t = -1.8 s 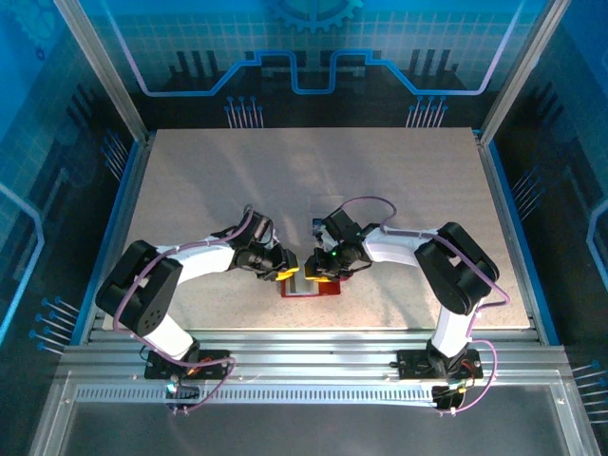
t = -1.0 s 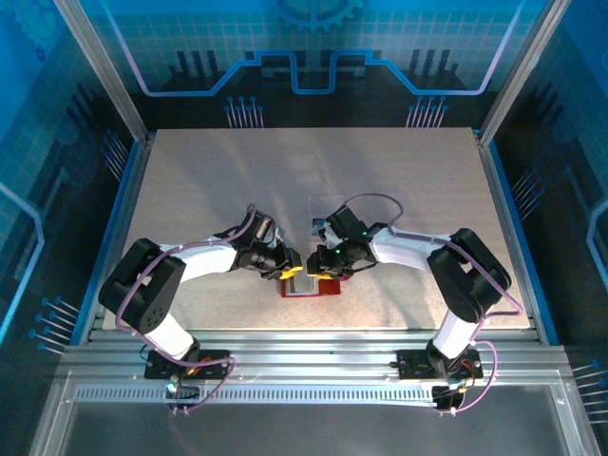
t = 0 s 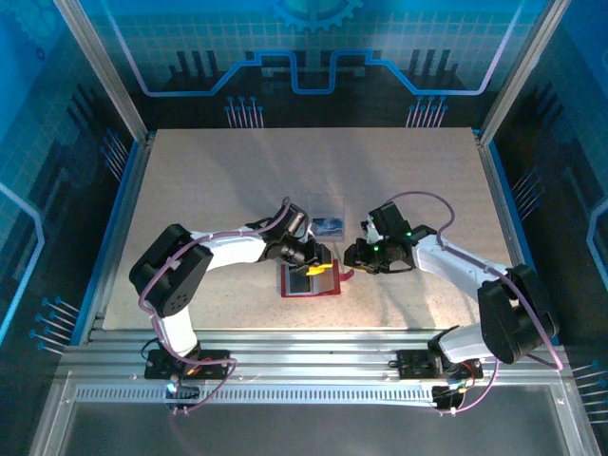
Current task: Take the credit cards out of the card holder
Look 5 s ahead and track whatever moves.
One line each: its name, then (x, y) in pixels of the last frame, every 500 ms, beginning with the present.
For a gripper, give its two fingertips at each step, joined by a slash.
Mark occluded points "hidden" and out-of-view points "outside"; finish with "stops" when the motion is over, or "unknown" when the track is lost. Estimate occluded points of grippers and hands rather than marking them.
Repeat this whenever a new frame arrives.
robot's left gripper: (324, 269)/(331, 265) (327, 273)/(335, 268) (324, 270)/(333, 266) (309, 267)/(316, 263) (299, 273)/(304, 270) (296, 276)/(298, 275) (296, 276)/(297, 275) (295, 278)/(296, 277) stops
robot's right gripper: (346, 263)/(353, 266) (347, 268)/(355, 270) (349, 271)/(357, 273) (345, 268)/(352, 270) (326, 265)/(333, 266) (312, 271)/(319, 273) (307, 271)/(313, 273) (303, 272)/(309, 274) (304, 273)/(310, 275) (307, 274)/(313, 275) (307, 270)/(313, 272)

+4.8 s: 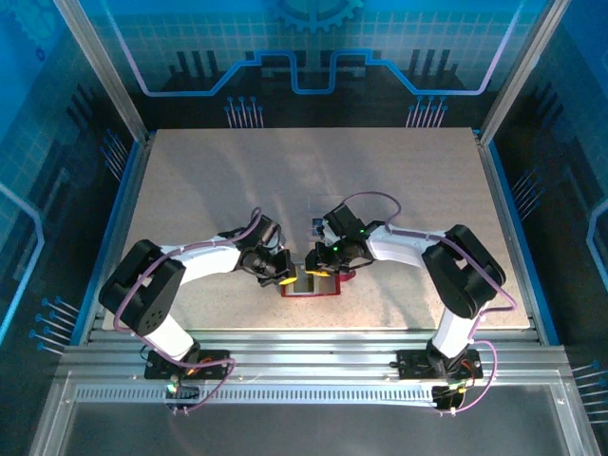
robot's right gripper: (307, 270)/(313, 272) (308, 270)/(314, 272) (309, 272)/(315, 274) (308, 274)/(315, 276) (309, 275)/(315, 277) (308, 276)/(315, 278) (308, 275)/(314, 277) (309, 275)/(313, 277) (313, 276)/(314, 276) (319, 277)/(321, 277) (312, 276)/(316, 277)

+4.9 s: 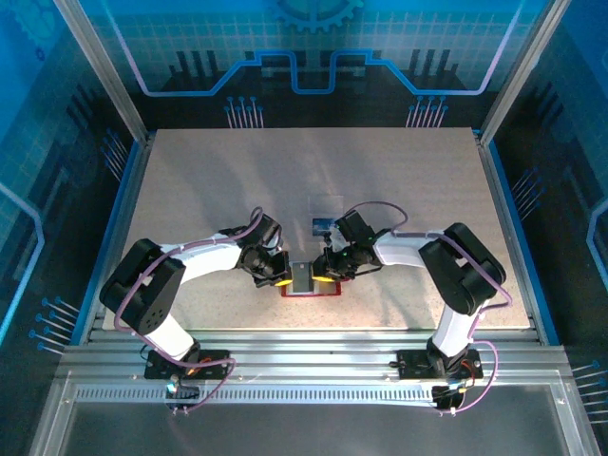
black credit card: (302, 278) (302, 278) (302, 278) (303, 278) (307, 276) (318, 276) (320, 276) stops
robot's right gripper: (313, 276)/(316, 277) (311, 276)/(314, 277) (309, 276)/(313, 277) (311, 276)/(312, 277) (317, 275)/(317, 275) (327, 274)/(328, 274) (331, 275)/(331, 275) (327, 272)/(328, 273) stops

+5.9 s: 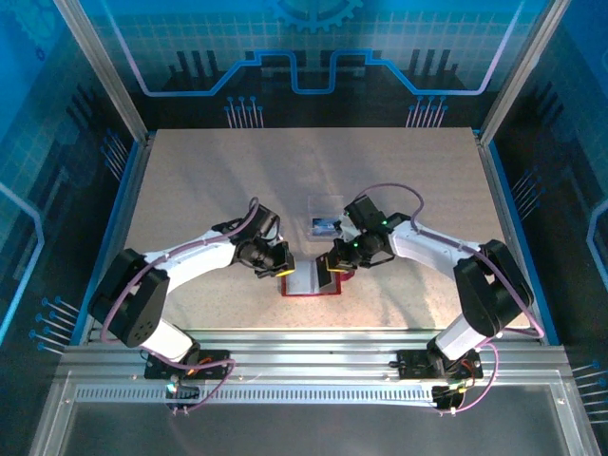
black credit card: (325, 270) (330, 247) (331, 223) (326, 208) (327, 210) (327, 207) (326, 205) (326, 212) stops
robot's left gripper: (291, 270)/(293, 269) (286, 260)/(290, 258) (284, 256)/(289, 254) (278, 259)/(282, 257) stops
robot's right gripper: (329, 268)/(329, 268) (344, 250)/(344, 250) (337, 221)/(337, 221) (329, 200)/(329, 200) (331, 210)/(331, 210) (329, 207)/(329, 207) (328, 202)/(328, 202) (327, 212)/(327, 212) (326, 217)/(326, 212) (325, 206)/(326, 199) (324, 207)/(327, 199)

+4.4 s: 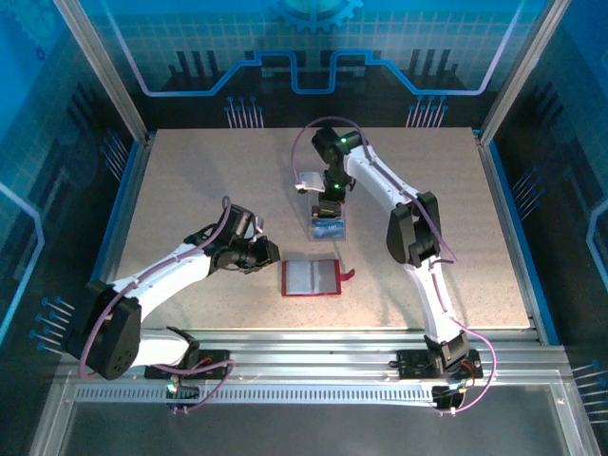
robot's left gripper: (275, 260)/(279, 258) (276, 259)/(280, 258) (281, 262)/(284, 261) (283, 263)/(285, 262) (282, 266)/(284, 265) (283, 267)/(284, 266) (283, 271)/(287, 269) (284, 272)/(288, 270) (285, 272)/(289, 270) (289, 272)/(295, 269) (293, 275)/(301, 271)
robot's right gripper: (326, 208)/(326, 202) (323, 205)/(325, 197) (322, 223)/(328, 220) (309, 265)/(314, 265) (301, 274)/(306, 275) (299, 278)/(305, 278) (299, 278)/(307, 278) (301, 279)/(309, 279) (304, 280)/(311, 280) stops

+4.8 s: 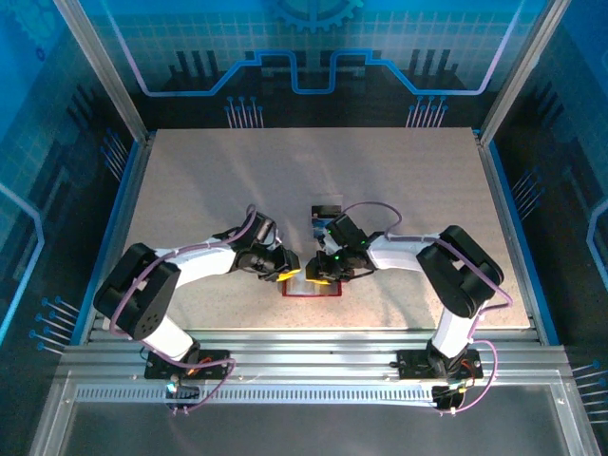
robot's left gripper: (292, 274)/(299, 270) (294, 275)/(303, 270) (295, 275)/(305, 269) (293, 275)/(304, 269) (292, 277)/(304, 271) (293, 277)/(304, 271) (293, 277)/(304, 271) (296, 276)/(307, 269) (299, 272)/(310, 266) (317, 270)/(328, 264) (328, 278)/(340, 273)
robot's right gripper: (308, 279)/(314, 280) (308, 278)/(313, 280) (308, 278)/(314, 280) (310, 278)/(314, 280) (313, 280)/(314, 280) (314, 278)/(317, 280) (310, 280)/(312, 281) (310, 280)/(311, 281) (321, 269)/(322, 269) (339, 261)/(342, 262) (352, 267)/(355, 269)

